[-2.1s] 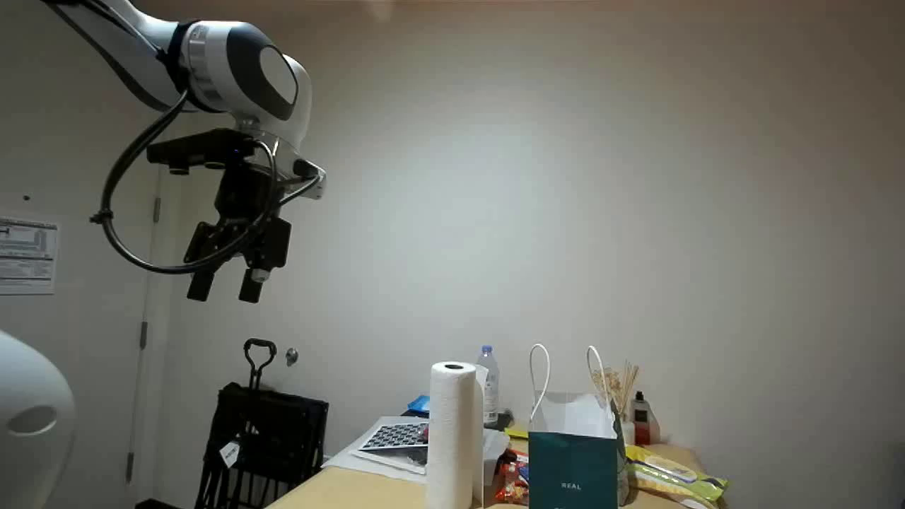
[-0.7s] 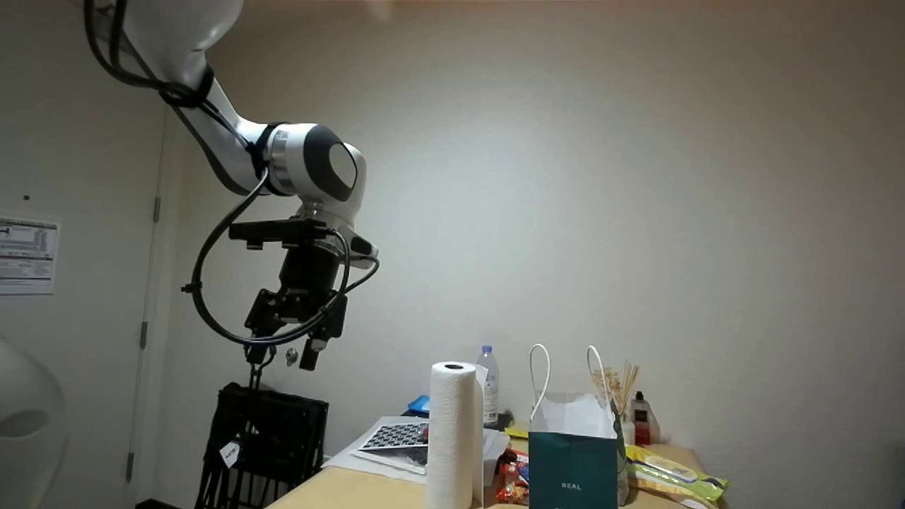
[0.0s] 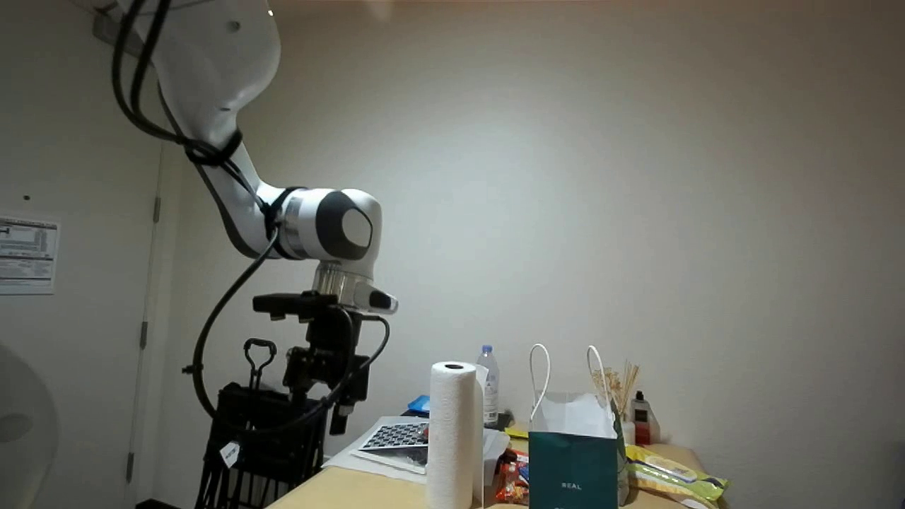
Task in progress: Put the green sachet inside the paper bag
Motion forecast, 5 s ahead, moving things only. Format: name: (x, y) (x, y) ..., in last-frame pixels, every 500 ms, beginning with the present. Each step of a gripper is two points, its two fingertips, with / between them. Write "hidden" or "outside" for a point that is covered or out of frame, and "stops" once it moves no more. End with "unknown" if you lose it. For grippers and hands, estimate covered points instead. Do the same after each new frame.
gripper: (335, 432)/(296, 421) (342, 471)/(300, 459) (370, 480)/(325, 473) (396, 491)/(352, 488) (400, 499)/(353, 497) (402, 499)/(356, 500) outside outside outside outside outside

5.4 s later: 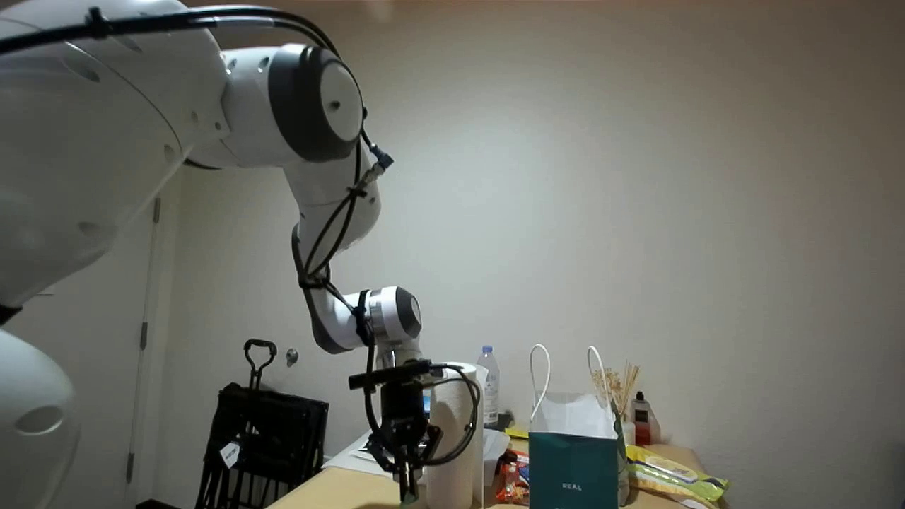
green sachet: (409, 499) (391, 425) (389, 412) (425, 393) (450, 386) (492, 375) (518, 372) (534, 378) (549, 386) (555, 379) (557, 372)
gripper: (414, 500)/(408, 501) (394, 422)/(389, 422) (389, 417)/(385, 418) (429, 393)/(425, 393) (453, 388)/(450, 388) (493, 377)/(490, 377) (523, 372)/(521, 372) (541, 386)/(539, 386) (549, 391)/(544, 391) (555, 384)/(539, 382) (554, 374)/(533, 372)

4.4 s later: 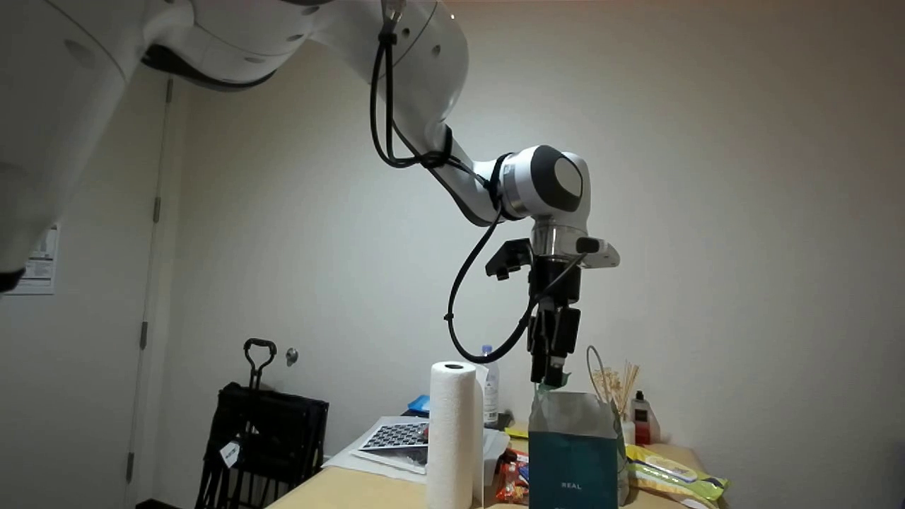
gripper: (553, 386)/(540, 384) (555, 375)/(535, 373) (527, 365)/(509, 369) (500, 351)/(481, 357) (496, 350)/(477, 357) (478, 386)/(459, 394) (495, 407)/(472, 418) (417, 456)/(407, 467) (398, 485)/(388, 500) outside outside

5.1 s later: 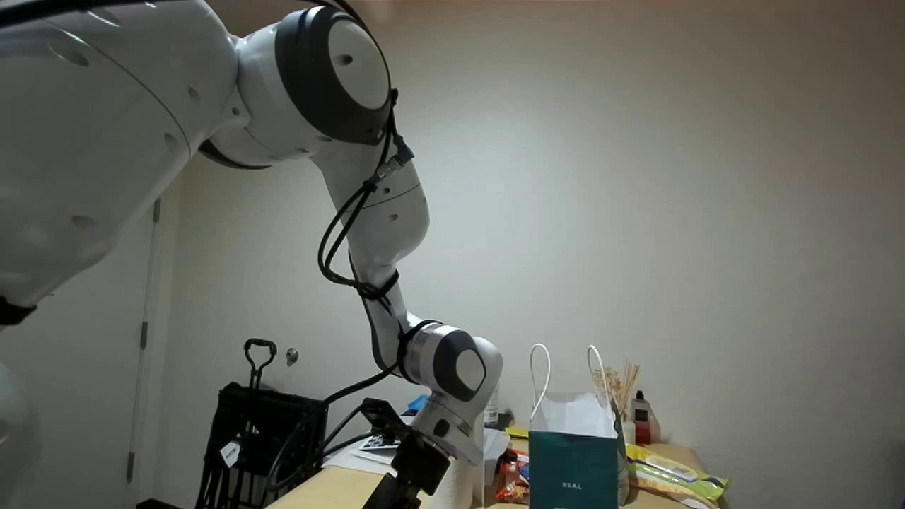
green sachet: hidden hidden hidden hidden hidden hidden hidden hidden hidden (434, 426) (475, 375)
gripper: outside outside outside outside outside outside outside outside (428, 487)/(428, 487) (427, 419)/(428, 419) (471, 376)/(472, 376)

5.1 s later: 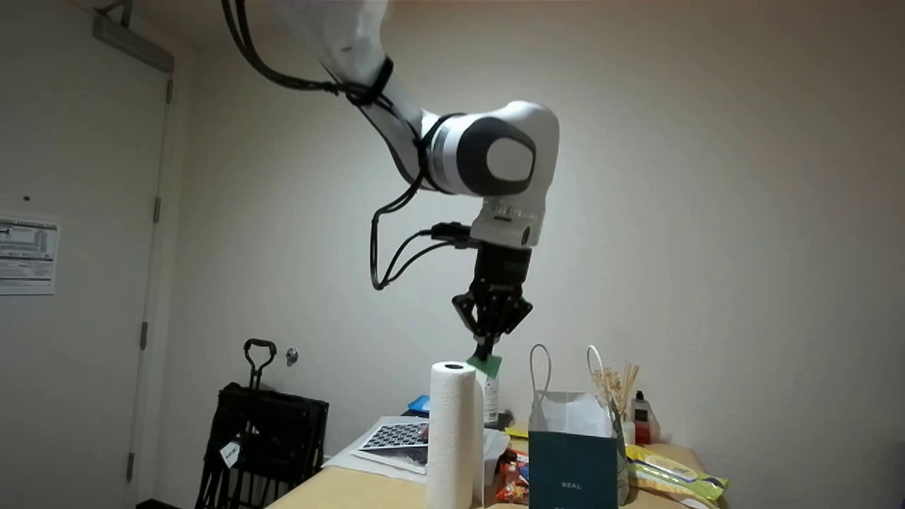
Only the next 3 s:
green sachet: (485, 363) (531, 317) (553, 316) (565, 338) (596, 361) (588, 416) hidden
gripper: (481, 362)/(481, 362) (537, 292)/(537, 292) (544, 337)/(544, 337) (555, 348)/(555, 347) (582, 333)/(598, 332) (564, 331)/(608, 330) (556, 329)/(613, 327)

